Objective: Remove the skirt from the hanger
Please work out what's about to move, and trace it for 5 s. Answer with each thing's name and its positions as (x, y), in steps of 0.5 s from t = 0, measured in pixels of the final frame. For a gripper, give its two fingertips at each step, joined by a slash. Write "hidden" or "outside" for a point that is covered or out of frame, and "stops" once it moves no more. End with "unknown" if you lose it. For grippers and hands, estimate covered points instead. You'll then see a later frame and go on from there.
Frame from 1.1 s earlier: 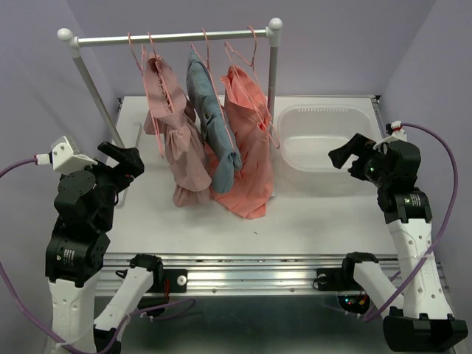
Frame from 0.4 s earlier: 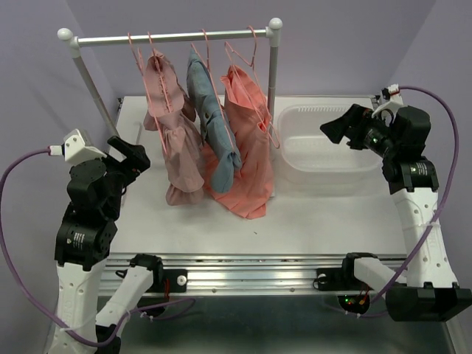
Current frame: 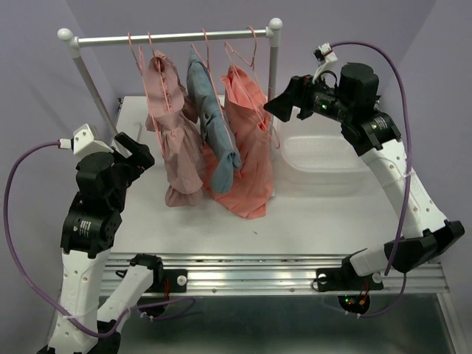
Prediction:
coral pleated skirt: (243, 148) (243, 148) (243, 148) (243, 148) (243, 147) (247, 145) (262, 165) (269, 204) (276, 215) (283, 222) (282, 220)
pink skirt hanger: (252, 88) (252, 88) (251, 88) (251, 88) (253, 86) (262, 83) (280, 109) (301, 163) (318, 187) (326, 198) (315, 182)
dusty pink ruffled dress: (175, 130) (174, 130) (174, 130) (174, 130) (174, 130) (175, 130) (176, 130) (186, 131) (213, 133) (229, 142) (221, 145)
blue denim garment: (215, 123) (215, 123) (215, 123) (215, 123) (214, 123) (214, 124) (215, 123) (216, 122) (233, 127) (243, 134) (239, 134)
white clothes rack: (177, 103) (177, 103) (177, 103) (177, 103) (177, 103) (177, 103) (177, 103) (179, 106) (180, 109) (187, 127) (185, 132)
empty pink hanger: (147, 94) (147, 94) (147, 94) (147, 94) (147, 94) (148, 94) (150, 93) (172, 90) (208, 94) (228, 108) (223, 112)
pink dress hanger: (162, 88) (162, 88) (162, 88) (162, 88) (162, 88) (162, 88) (164, 88) (178, 89) (214, 94) (234, 108) (230, 111)
pink denim garment hanger: (212, 88) (212, 88) (212, 88) (212, 88) (212, 89) (212, 90) (212, 91) (215, 93) (230, 98) (244, 112) (242, 113)
robot's left gripper: (121, 162)/(146, 146) (126, 162)/(151, 147) (129, 161)/(154, 147) (130, 161)/(154, 147) (131, 159)/(153, 147) (134, 159)/(159, 146) (148, 155)/(172, 146) (222, 146)/(249, 148) (253, 152)/(280, 159) (267, 174)/(294, 184) (249, 177)/(278, 183)
robot's right gripper: (266, 103)/(286, 97) (240, 94)/(261, 85) (237, 89)/(252, 84) (247, 78)/(249, 77) (248, 76)/(248, 76) (255, 67)/(255, 67) (274, 99)/(274, 99) (293, 153)/(293, 153) (308, 176)/(308, 176) (317, 187)/(317, 187) (303, 177)/(303, 177)

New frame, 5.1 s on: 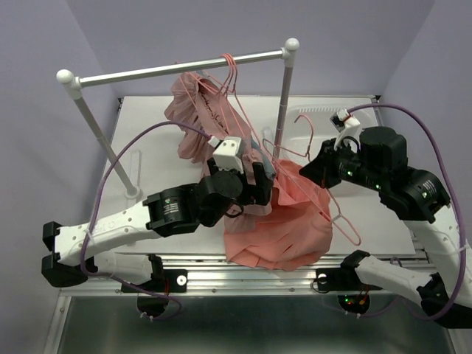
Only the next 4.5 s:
coral pleated skirt: (281, 219) (280, 193) (276, 167) (276, 167) (276, 168) (274, 164) (270, 158) (266, 151) stops
pink skirt hanger: (312, 178) (285, 117) (266, 101) (268, 106) (266, 107) (263, 103) (263, 93) (263, 83) stops
dusty pink ruffled dress: (219, 145) (217, 143) (218, 144) (223, 148) (224, 148) (221, 141) (219, 130) (216, 119) (216, 116) (220, 120)
blue denim garment: (237, 133) (234, 133) (237, 134) (241, 137) (240, 137) (238, 132) (237, 123) (236, 114) (237, 112) (238, 116)
white clothes rack: (184, 133) (182, 131) (179, 128) (182, 132) (182, 131) (183, 124) (185, 109) (187, 95) stops
empty pink hanger: (221, 112) (215, 115) (214, 114) (217, 117) (216, 116) (215, 110) (213, 96) (210, 83) stops
pink dress hanger: (228, 111) (222, 112) (221, 111) (225, 114) (225, 114) (223, 107) (221, 94) (218, 80) stops
pink denim garment hanger: (240, 113) (235, 111) (235, 108) (240, 111) (240, 111) (238, 105) (236, 93) (233, 81) stops
robot's left gripper: (242, 176)/(271, 180) (187, 186)/(211, 182) (157, 188)/(179, 175) (169, 155)/(193, 141) (134, 164)/(156, 146) (105, 167)/(125, 147) (111, 139)/(128, 123) (111, 110)/(125, 97) (109, 103)/(128, 87) (101, 126)/(122, 108)
robot's right gripper: (300, 170)/(300, 170) (271, 108)/(271, 108) (256, 90)/(260, 89) (266, 122)/(292, 116) (295, 118)/(325, 118) (269, 115)/(295, 112) (272, 96)/(282, 95) (267, 93)/(276, 91) (272, 100)/(297, 100) (313, 119)/(339, 127)

